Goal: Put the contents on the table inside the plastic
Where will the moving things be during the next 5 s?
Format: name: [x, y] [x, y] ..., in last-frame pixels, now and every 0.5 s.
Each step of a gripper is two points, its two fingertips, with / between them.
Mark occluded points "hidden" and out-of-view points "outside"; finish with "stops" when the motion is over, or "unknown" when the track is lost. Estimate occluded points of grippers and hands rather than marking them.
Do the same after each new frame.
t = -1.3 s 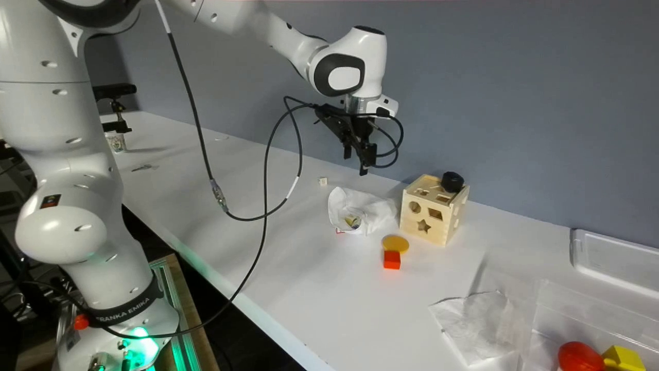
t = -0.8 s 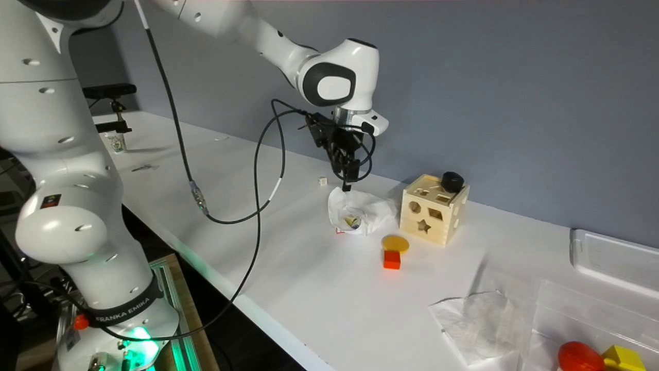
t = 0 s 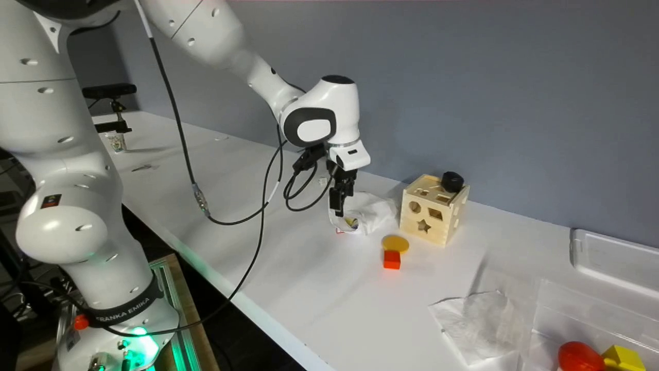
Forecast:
gripper: [340, 215]/[350, 197] [343, 214]/[358, 194] [337, 214]/[355, 196] [342, 213]/[357, 202] [359, 204]/[362, 202] [371, 190]/[372, 189] [375, 177]/[375, 176] [375, 169]/[375, 168] [370, 169]/[366, 161] [369, 168]/[361, 152] [343, 154]/[331, 140]

